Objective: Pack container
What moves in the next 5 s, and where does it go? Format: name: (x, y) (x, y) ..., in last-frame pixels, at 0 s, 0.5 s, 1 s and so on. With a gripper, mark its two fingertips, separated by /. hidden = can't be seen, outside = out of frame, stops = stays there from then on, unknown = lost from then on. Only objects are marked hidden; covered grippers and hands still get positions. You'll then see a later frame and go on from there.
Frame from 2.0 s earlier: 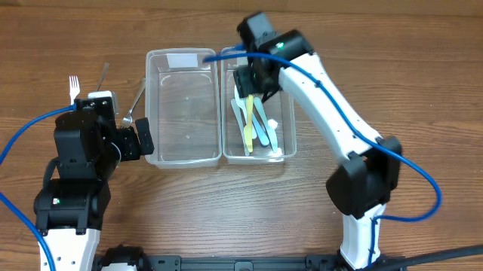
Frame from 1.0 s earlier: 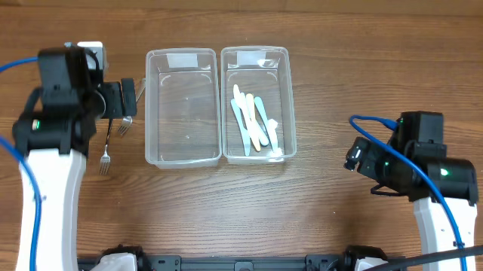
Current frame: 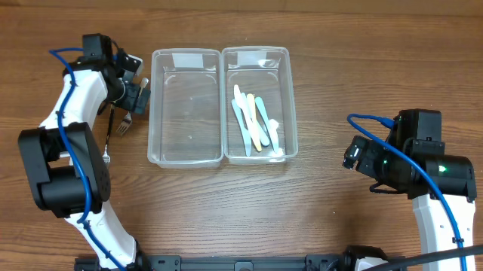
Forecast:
silver metal fork: (133, 108) (133, 108) (134, 108) (135, 107) (127, 92) (147, 83) (206, 101) (206, 113) stops
robot's left gripper: (111, 92)/(144, 104) (122, 106)/(149, 116) (131, 113)/(142, 117) (136, 114)/(137, 115) (126, 99)/(126, 99) (183, 74)/(183, 74) (202, 106)/(212, 107) (107, 90)/(141, 86) (77, 139)/(105, 129) (94, 146)/(120, 140) (104, 147)/(117, 145)

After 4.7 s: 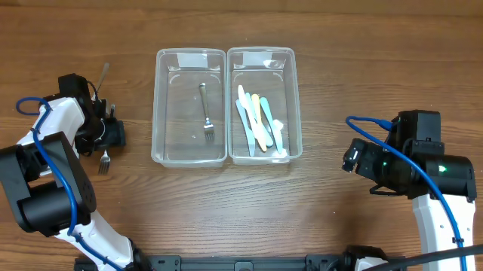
dark-handled metal fork: (108, 141) (109, 136) (111, 128) (137, 107) (180, 113) stops
silver metal fork: (97, 90) (97, 90) (97, 90) hidden (97, 90) (97, 90) (97, 90) (97, 90) (101, 90) (106, 89) (142, 98)
robot's left gripper: (98, 149)/(123, 144) (110, 147)/(112, 147) (112, 138)/(112, 138) (156, 97)/(156, 97) (174, 109)/(186, 110) (100, 58)/(139, 58) (73, 86)/(106, 83) (86, 86)/(116, 87) (100, 92)/(107, 92) (105, 96)/(105, 96) (125, 56)/(125, 56)

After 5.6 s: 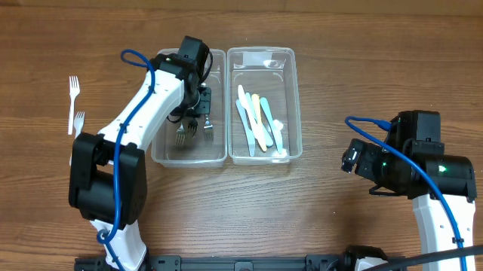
pale blue plastic fork: (77, 139) (77, 139) (77, 139) (77, 139) (77, 139) (80, 139) (85, 138) (88, 140) (99, 138) (141, 126) (184, 115)
robot's left gripper: (193, 111)/(195, 111) (105, 72)/(152, 70) (46, 128)/(86, 112) (69, 121)/(104, 114) (75, 121)/(108, 115) (82, 121)/(115, 116) (88, 128)/(105, 126) (90, 128)/(98, 128) (90, 129)/(97, 128) (118, 77)/(126, 77) (191, 89)/(198, 90)

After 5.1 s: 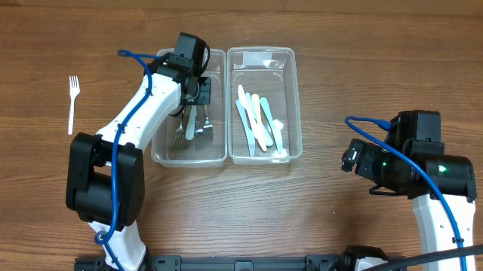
white plastic fork: (72, 104) (72, 104) (72, 104) (72, 104) (77, 104) (118, 77) (159, 50) (202, 108) stops
robot's left gripper: (192, 94)/(199, 95) (62, 34)/(111, 27) (41, 90)/(78, 78) (66, 105)/(96, 98) (77, 108)/(82, 106) (84, 106)/(84, 106) (159, 51)/(159, 51) (195, 105)/(212, 107) (166, 54)/(199, 58) (84, 44)/(139, 47) (69, 145)/(124, 142)
robot's right gripper: (344, 158)/(381, 173) (344, 159)/(381, 173) (344, 160)/(381, 175) (344, 160)/(381, 175) (344, 160)/(381, 175) (344, 160)/(381, 175) (344, 155)/(382, 169) (344, 155)/(382, 170) (353, 96)/(392, 105) (348, 86)/(387, 91) (341, 155)/(384, 158)

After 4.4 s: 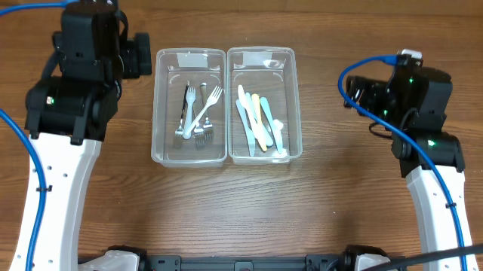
robot's left gripper: (81, 40)/(135, 39) (63, 125)/(121, 122) (81, 183)/(131, 183) (82, 192)/(131, 192) (82, 192)/(131, 193) (82, 192)/(131, 193) (82, 192)/(131, 193) (99, 157)/(145, 157) (113, 148)/(156, 152) stops
robot's right gripper: (349, 78)/(387, 84) (339, 137)/(383, 138) (341, 173)/(381, 178) (346, 176)/(386, 181) (345, 144)/(386, 144) (336, 149)/(376, 149) stops

